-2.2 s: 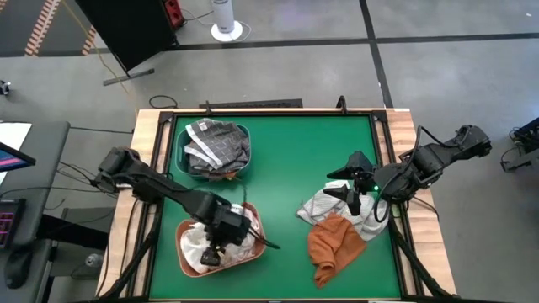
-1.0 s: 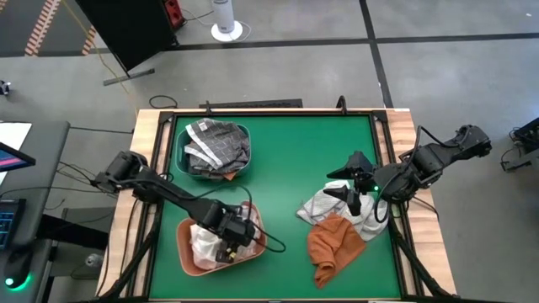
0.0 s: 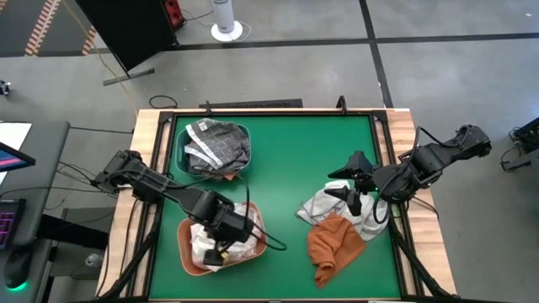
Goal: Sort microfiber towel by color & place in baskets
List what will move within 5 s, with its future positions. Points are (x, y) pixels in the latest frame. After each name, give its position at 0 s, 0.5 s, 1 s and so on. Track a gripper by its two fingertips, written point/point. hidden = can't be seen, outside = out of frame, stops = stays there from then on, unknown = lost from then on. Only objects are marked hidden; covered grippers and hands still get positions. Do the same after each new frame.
white striped towel: (325, 203) (325, 203) (325, 203) (325, 203) (325, 203) (325, 203) (324, 205) (310, 184) (299, 171) (294, 171) (286, 176)
robot's left gripper: (229, 235)/(224, 257) (228, 226)/(227, 248) (227, 229)/(224, 250) (231, 226)/(232, 245) (237, 220)/(236, 241) (253, 211)/(256, 232) (242, 205)/(247, 226) (247, 183)/(254, 205) (279, 163)/(288, 185) (292, 161)/(301, 182) (298, 168)/(301, 175)
robot's right gripper: (325, 192)/(329, 177) (325, 192)/(329, 177) (325, 191)/(329, 177) (326, 191)/(330, 177) (329, 195)/(334, 180) (333, 204)/(340, 192) (329, 205)/(332, 199) (317, 188)/(317, 187) (308, 163)/(308, 162) (296, 173)/(296, 171) (294, 179)/(294, 176)

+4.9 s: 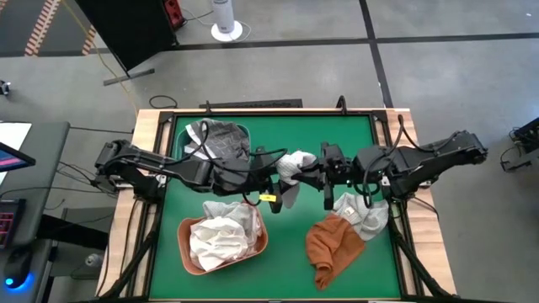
white striped towel: (291, 172) (264, 194) (237, 225) (228, 235) (232, 232) (228, 231) stops
orange towel: (333, 248) (333, 248) (333, 248) (333, 248) (333, 248) (333, 248) (333, 248) (332, 248) (328, 243) (321, 225) (295, 174)
robot's left gripper: (297, 163)/(302, 176) (268, 193)/(268, 196) (228, 236)/(229, 239) (241, 231)/(242, 233) (242, 231)/(244, 236) (241, 228)/(246, 249) (241, 201)/(248, 224) (245, 182)/(255, 204) (234, 165)/(247, 184) (241, 163)/(251, 186) (280, 158)/(287, 181)
robot's right gripper: (292, 179)/(292, 177) (324, 185)/(321, 172) (335, 191)/(336, 181) (341, 186)/(344, 178) (344, 189)/(346, 182) (343, 207)/(346, 197) (343, 239)/(343, 227) (337, 270)/(333, 255) (324, 260)/(322, 254) (317, 226)/(317, 225) (305, 168)/(305, 167)

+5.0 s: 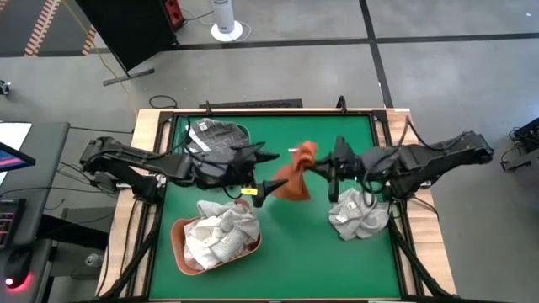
orange towel: (295, 174) (291, 157) (275, 150) (229, 137) (205, 149) (208, 141) (210, 139) (212, 142) stops
robot's left gripper: (280, 158)/(287, 181) (288, 147)/(295, 169) (291, 142)/(294, 149) (238, 127)/(238, 127) (215, 151)/(215, 151) (218, 139)/(219, 140) (225, 149)/(225, 149) (222, 145)/(227, 154) (219, 139)/(226, 152) (223, 127)/(229, 141) (229, 138)/(235, 153)
robot's right gripper: (305, 168)/(305, 167) (292, 145)/(292, 144) (286, 154)/(286, 150) (319, 159)/(321, 149) (315, 166)/(317, 158) (314, 169)/(316, 162) (315, 173)/(317, 167) (318, 176)/(320, 169) (324, 179)/(328, 172) (343, 196)/(348, 188) (356, 218)/(362, 208)

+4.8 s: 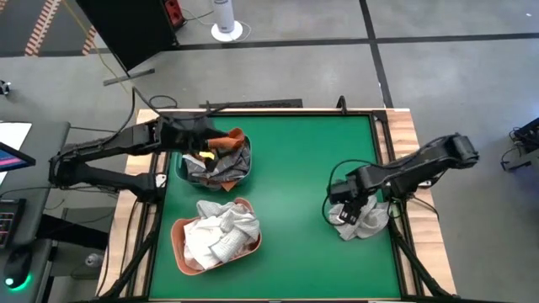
light gray towel: (359, 215) (360, 218) (328, 194) (296, 169) (264, 161) (237, 188) (222, 221) (219, 231) (220, 229) stops
robot's left gripper: (229, 135)/(235, 150) (228, 138)/(234, 154) (247, 146)/(251, 161) (287, 156)/(288, 173) (282, 159)/(283, 161) (225, 201)/(224, 201) (216, 230)/(216, 231) (223, 238)/(223, 238) (227, 237)/(227, 239) (225, 229)/(231, 243) (217, 218)/(225, 232)
robot's right gripper: (352, 212)/(357, 201) (355, 217)/(357, 213) (313, 181)/(313, 180) (290, 149)/(290, 149) (283, 155)/(283, 152) (327, 188)/(327, 178) (335, 186)/(337, 177) (334, 188)/(337, 180) (329, 192)/(333, 183) (324, 197)/(328, 188) (321, 203)/(325, 194)

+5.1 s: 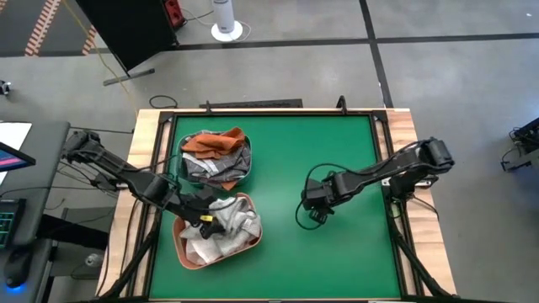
light gray towel: (223, 226) (223, 226) (222, 225) (222, 227) (226, 225) (223, 225) (220, 226) (219, 226) (217, 229) (219, 230) (212, 241)
plain white towel: (211, 242) (211, 242) (211, 242) (211, 242) (211, 242) (210, 242) (208, 241) (207, 241) (205, 242) (205, 243) (198, 253)
orange basket: (217, 231) (217, 231) (217, 231) (217, 231) (217, 231) (216, 231) (215, 230) (214, 230) (213, 231) (213, 232) (206, 244)
robot's left gripper: (217, 217)/(225, 230) (216, 216)/(221, 229) (215, 193)/(219, 211) (221, 204)/(226, 223) (231, 218)/(234, 235) (226, 209)/(229, 225) (233, 197)/(239, 213) (234, 212)/(239, 224) (239, 205)/(240, 220) (237, 221)/(239, 235) (237, 230)/(235, 245)
robot's right gripper: (319, 204)/(324, 195) (309, 193)/(313, 184) (328, 165)/(333, 156) (350, 152)/(353, 146) (352, 159)/(355, 152) (359, 158)/(362, 150) (359, 156)/(362, 149) (359, 156)/(362, 150) (358, 157)/(361, 150) (351, 162)/(354, 156) (351, 162)/(354, 155)

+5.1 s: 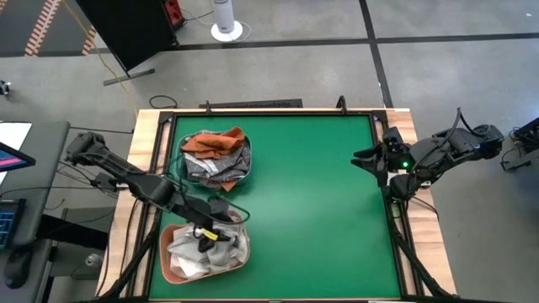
robot's left gripper: (235, 226)/(233, 242) (223, 225)/(221, 241) (217, 230)/(218, 244) (222, 211)/(223, 224) (227, 188)/(230, 196) (233, 170)/(235, 175) (229, 169)/(230, 173) (230, 179)/(229, 184) (221, 177)/(220, 181) (208, 172)/(207, 176) (211, 174)/(210, 177)
robot's right gripper: (351, 162)/(354, 155) (351, 164)/(353, 157) (351, 164)/(354, 158) (352, 160)/(355, 154) (361, 154)/(361, 149) (361, 158)/(359, 154) (360, 161)/(357, 157) (348, 170)/(347, 168) (365, 156)/(363, 153) (367, 153)/(366, 149) (367, 152)/(366, 150)

